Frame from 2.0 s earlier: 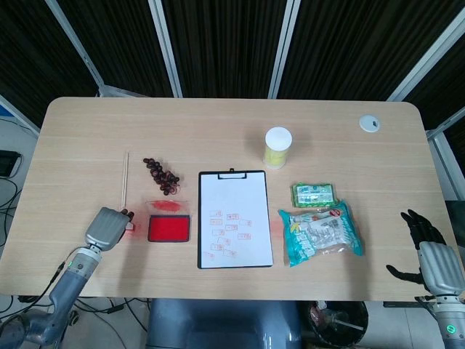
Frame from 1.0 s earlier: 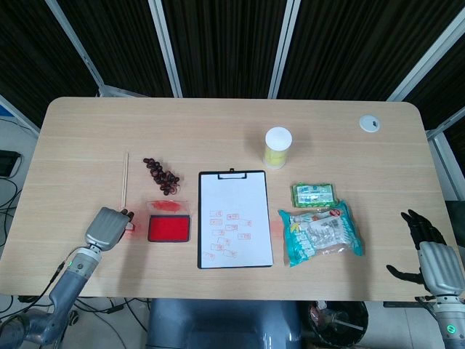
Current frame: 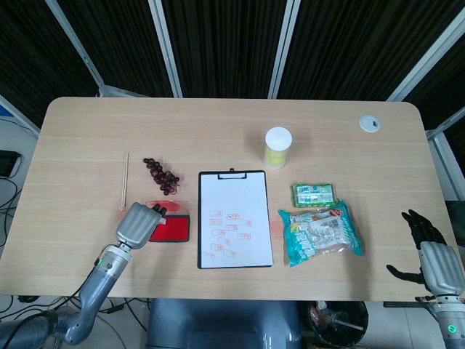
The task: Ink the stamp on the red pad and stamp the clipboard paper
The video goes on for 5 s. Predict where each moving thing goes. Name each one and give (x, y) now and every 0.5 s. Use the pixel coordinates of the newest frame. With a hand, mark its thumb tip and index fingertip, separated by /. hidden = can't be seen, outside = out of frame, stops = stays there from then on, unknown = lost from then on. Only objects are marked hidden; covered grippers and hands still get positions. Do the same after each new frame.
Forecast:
small white and red stamp: (161, 221) (167, 224) (169, 228) hidden hidden hidden hidden hidden hidden hidden hidden
left robot hand: (156, 223)/(165, 211) (164, 225)/(173, 213) (166, 229)/(175, 217) (168, 230)/(177, 219) (168, 229)/(177, 217) (159, 222)/(169, 209) (158, 226)/(167, 213) (160, 227)/(169, 214) (166, 226)/(176, 213) (188, 224)/(198, 212) (204, 232)/(214, 220)

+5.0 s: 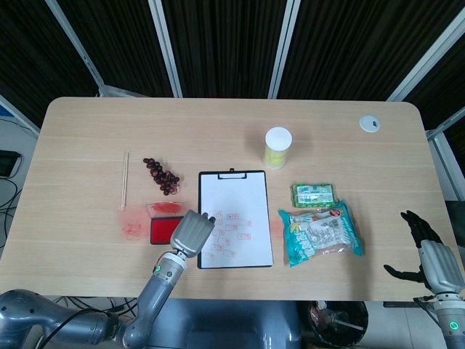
left robot hand: (204, 232)/(214, 220) (209, 236)/(219, 224) (214, 238)/(224, 226) stops

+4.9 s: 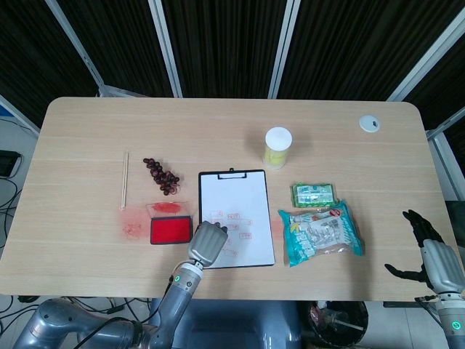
small white and red stamp: hidden hidden hidden (142, 219) (136, 227) (135, 229) stops
left robot hand: (217, 241)/(226, 229) (215, 228)/(225, 216) (174, 220)/(182, 207) (138, 220)/(145, 207) (133, 228)/(141, 214) (132, 231)/(141, 217) stops

